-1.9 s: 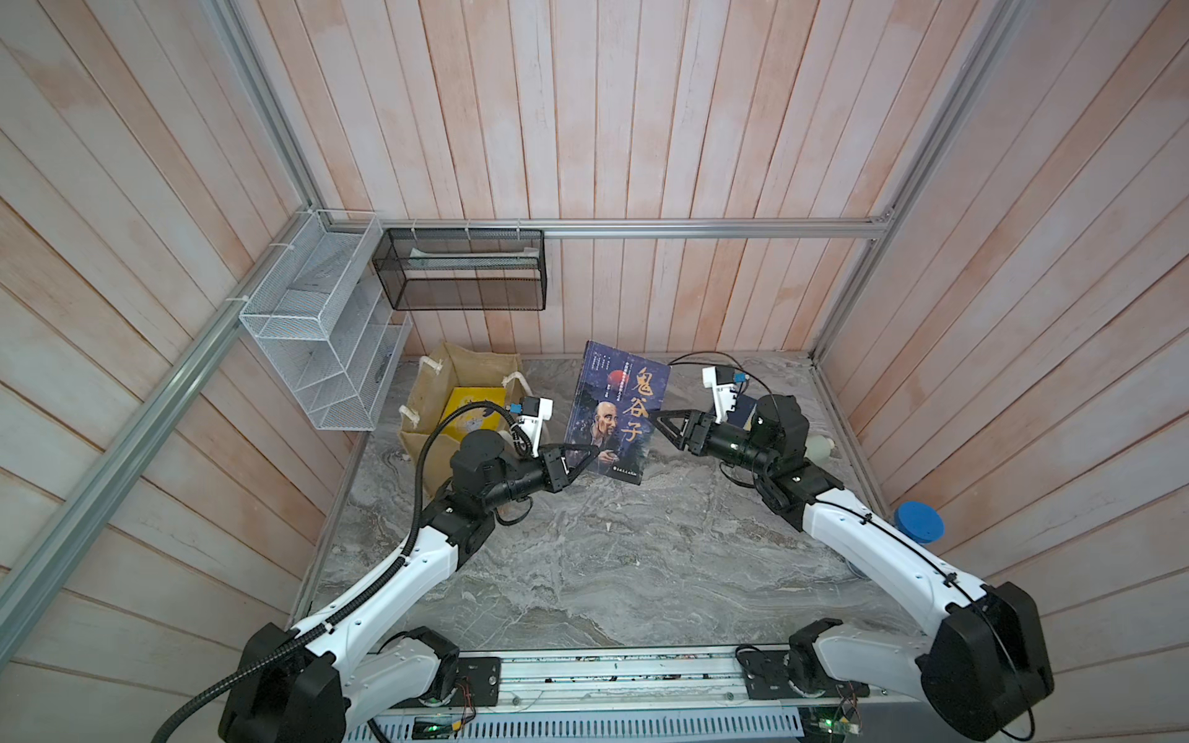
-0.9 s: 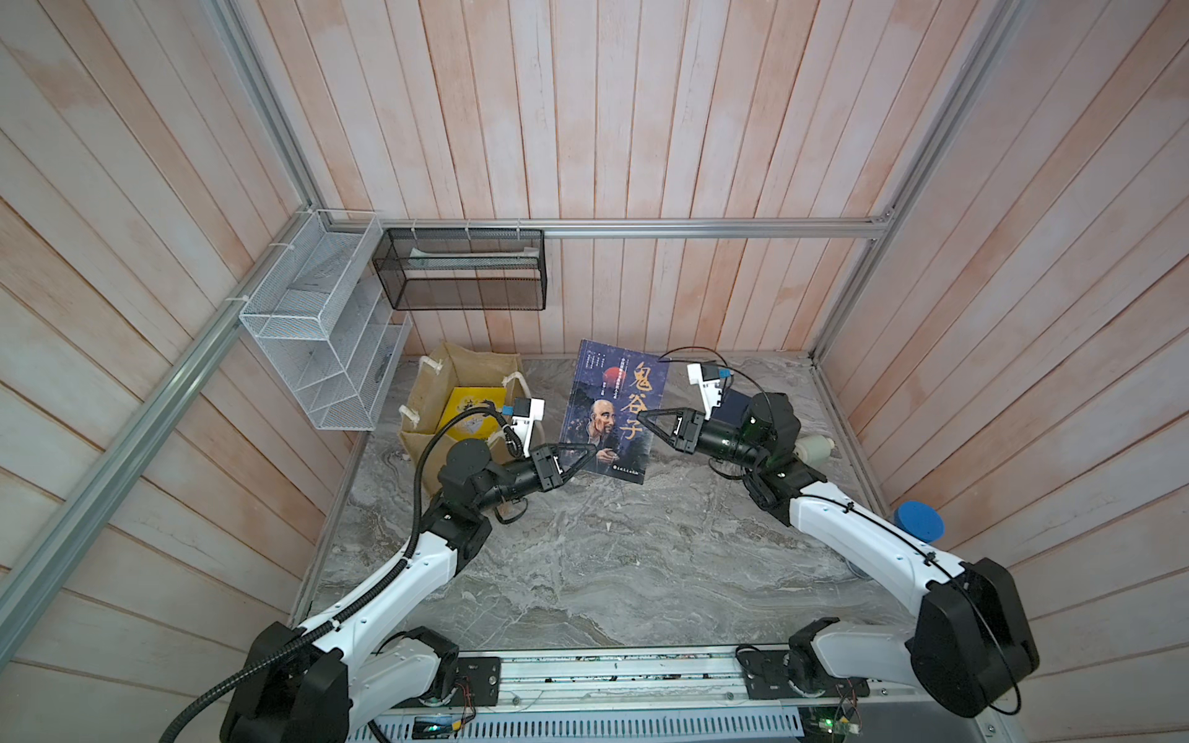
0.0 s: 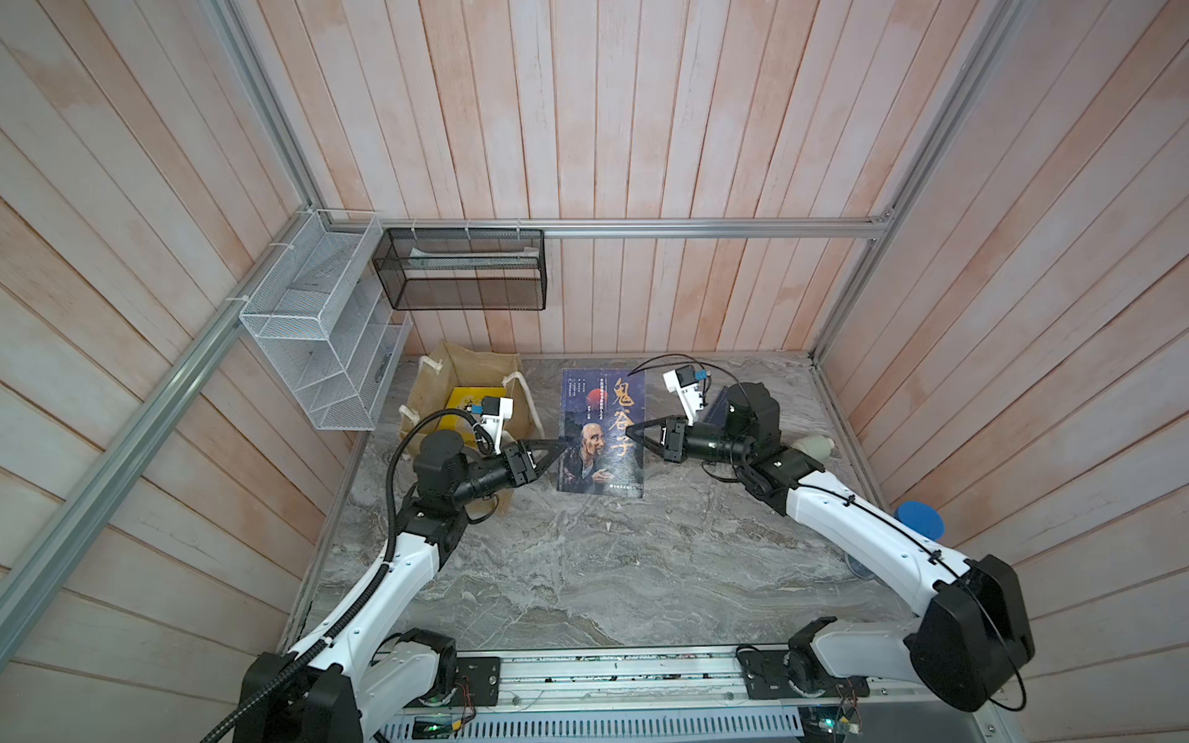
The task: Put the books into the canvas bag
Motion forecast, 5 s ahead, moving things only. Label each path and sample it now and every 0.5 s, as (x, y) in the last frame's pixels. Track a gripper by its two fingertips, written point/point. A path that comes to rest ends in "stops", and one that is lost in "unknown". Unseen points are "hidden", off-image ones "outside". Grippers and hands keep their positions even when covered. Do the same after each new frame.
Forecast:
purple book with portrait cover: (602, 433) (596, 438) (589, 441) (573, 424) (525, 372) (482, 356) (467, 371) (468, 392) (473, 402) (481, 406) (486, 408)
robot's left gripper: (557, 448)/(565, 445) (554, 442)/(562, 439) (550, 445)/(558, 442) (552, 437)/(554, 437) (487, 368)/(492, 368) (448, 348)/(454, 348) (451, 372)/(457, 373) (452, 396)/(458, 397) (460, 406)/(466, 407) (475, 407)/(481, 407) (487, 408)/(492, 408)
robot's right gripper: (627, 430)/(629, 430) (619, 441)/(621, 440) (614, 437)/(615, 436) (608, 430)/(609, 430) (584, 390)/(593, 389) (520, 380)/(534, 382) (493, 396)/(510, 397) (500, 402)/(518, 403) (502, 399)/(520, 400) (499, 398)/(517, 399) (507, 409)/(507, 409)

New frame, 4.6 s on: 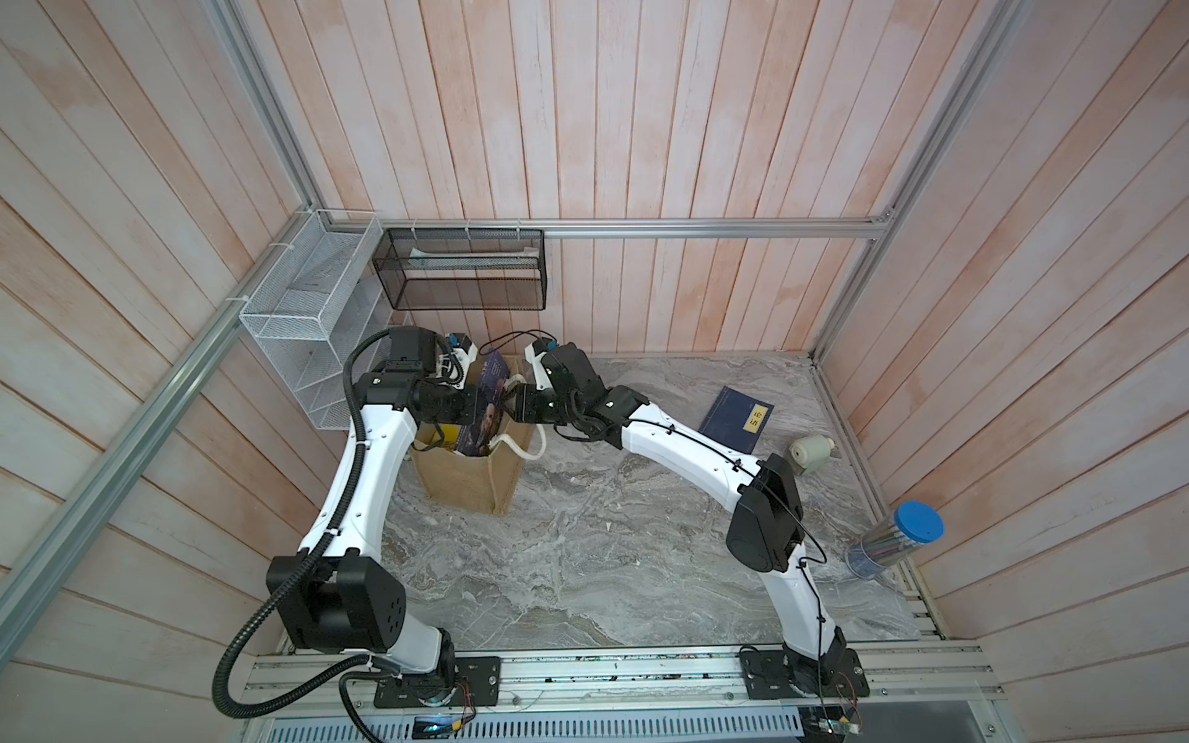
purple book with portrait cover: (483, 407) (487, 409) (476, 409) (476, 405) (517, 405) (511, 411) (506, 418) stops
tan canvas bag: (472, 429) (472, 429) (468, 429) (470, 429) (498, 435) stops
yellow book: (472, 418) (472, 418) (472, 418) (476, 422) (494, 427) hidden hidden hidden hidden hidden hidden
robot's left gripper: (479, 407)/(484, 407) (485, 409)/(490, 409) (475, 414)/(480, 414) (477, 407)/(482, 407) (512, 406)/(517, 405) (485, 415)/(490, 413) (465, 416)/(481, 412) (452, 385)/(471, 382) (534, 395)/(552, 395) (635, 423)/(652, 426) (674, 426)/(690, 428)
robot's right gripper: (500, 403)/(515, 404) (506, 409)/(507, 409) (504, 409)/(504, 409) (516, 411)/(516, 411) (557, 404)/(557, 404) (550, 406)/(550, 406) (545, 406)/(546, 406) (546, 394)/(553, 394) (647, 376)/(662, 379) (735, 429)/(751, 438) (750, 441)/(766, 452)

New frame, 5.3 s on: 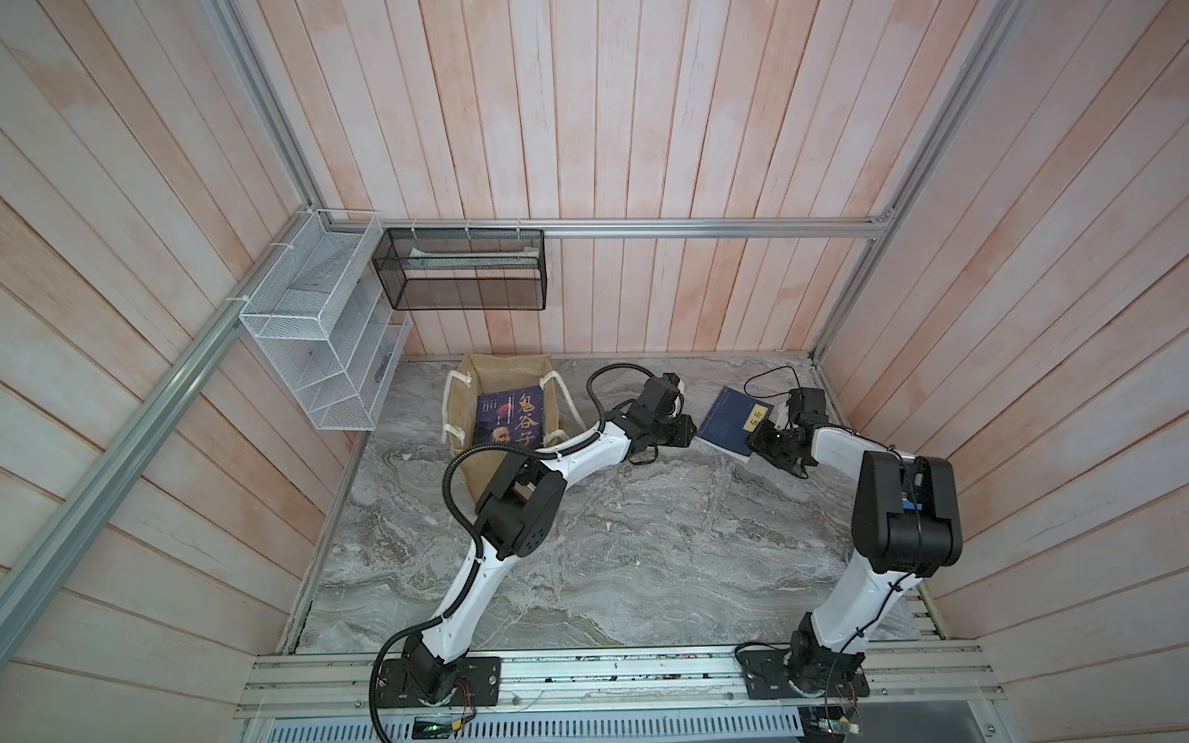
dark blue book with yellow label: (734, 424) (734, 422) (734, 422) (736, 422) (735, 418) (723, 427) (679, 463) (636, 493) (637, 494) (635, 492) (637, 483)
robot's left gripper: (681, 429)/(696, 430) (688, 435)/(702, 435) (688, 422)/(702, 421) (693, 426)/(706, 424) (695, 427)/(707, 425) (686, 438)/(699, 436) (653, 446)/(668, 446) (610, 493)/(628, 491) (603, 505)/(622, 500) (605, 509)/(623, 503) (611, 493)/(621, 488)
robot's right gripper: (746, 442)/(760, 452) (740, 434)/(750, 441) (742, 435)/(753, 445) (741, 440)/(751, 450) (741, 438)/(744, 442) (737, 448)/(737, 448) (672, 486)/(672, 486) (658, 510)/(667, 516) stops

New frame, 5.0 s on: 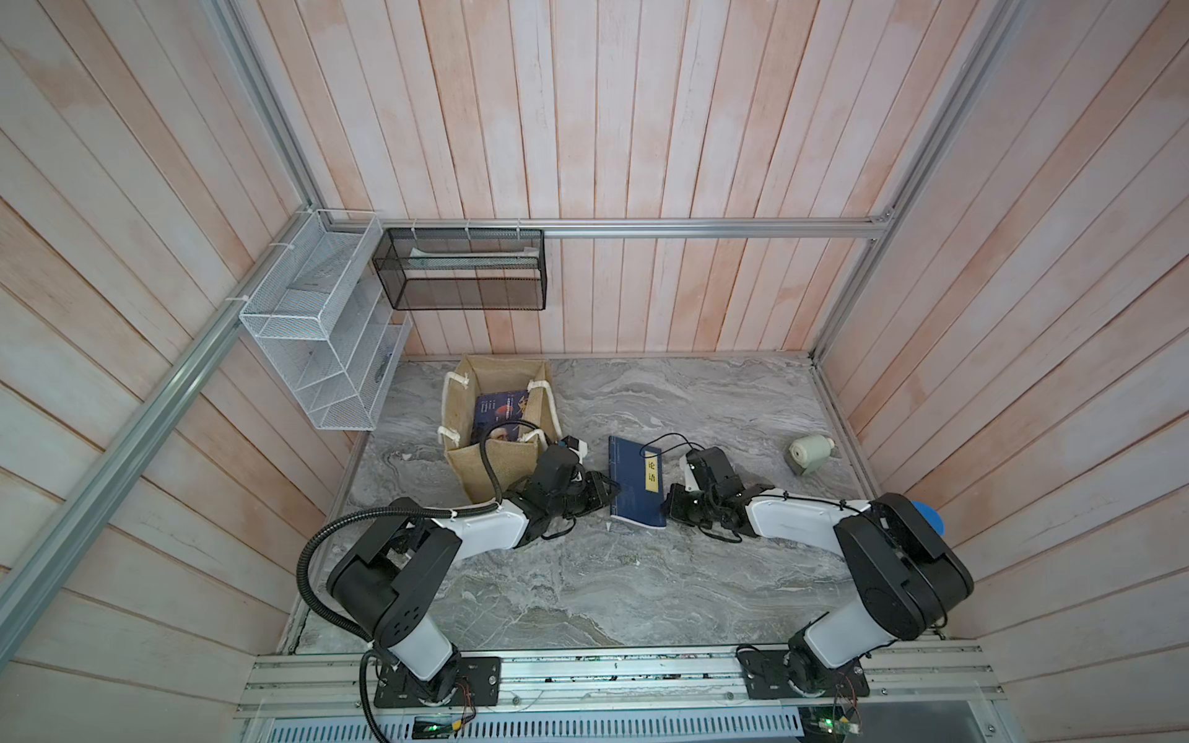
dark blue book with yellow label: (637, 483) (632, 483) (618, 428) (585, 373) (476, 361) (510, 377) (537, 392) (548, 406) (547, 414) (542, 421) (539, 424)
tan canvas bag: (498, 431) (502, 433) (504, 435) (505, 437) (506, 437) (515, 437) (532, 437) stops
robot's left gripper: (611, 493)/(621, 488) (618, 497)/(625, 494) (623, 478)/(625, 478) (567, 399)/(571, 400) (468, 402)/(473, 401) (496, 408)/(501, 407) (527, 415)/(530, 414) (535, 429)/(538, 429) (534, 433)/(537, 432) (511, 412)/(526, 408) (446, 428)/(478, 424)
robot's right gripper: (661, 509)/(663, 509) (656, 510)/(658, 511) (652, 495)/(660, 497) (628, 411)/(641, 415) (540, 397)/(555, 399) (561, 407)/(562, 407) (591, 402)/(592, 402) (601, 405)/(601, 405) (589, 392)/(595, 393) (604, 381)/(616, 382) (700, 404)/(726, 409)

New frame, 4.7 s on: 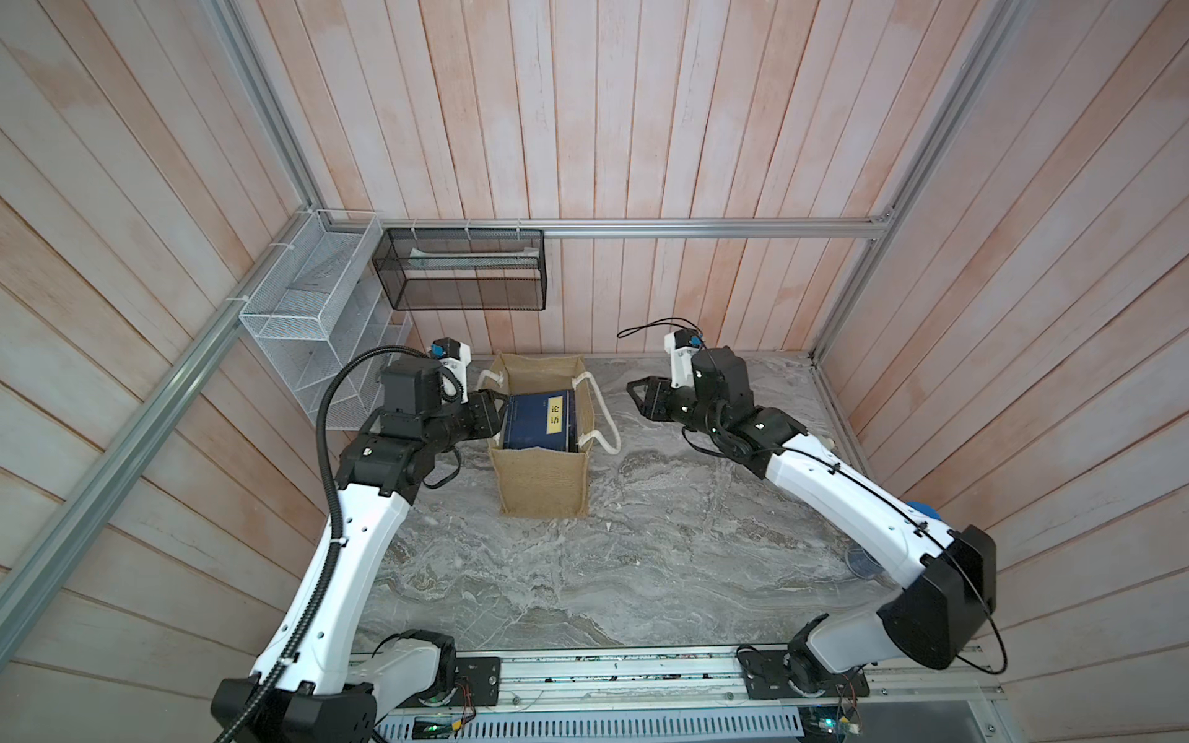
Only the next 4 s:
robot's left gripper: (487, 403)/(508, 400) (431, 467)/(467, 462) (420, 489)/(472, 481) (426, 488)/(476, 479) (420, 480)/(472, 475) (415, 462)/(464, 456) (435, 451)/(480, 449) stops
robot's right gripper: (630, 386)/(645, 387) (738, 430)/(776, 437) (757, 465)/(806, 472) (776, 462)/(823, 471) (765, 464)/(810, 469) (765, 457)/(809, 462) stops

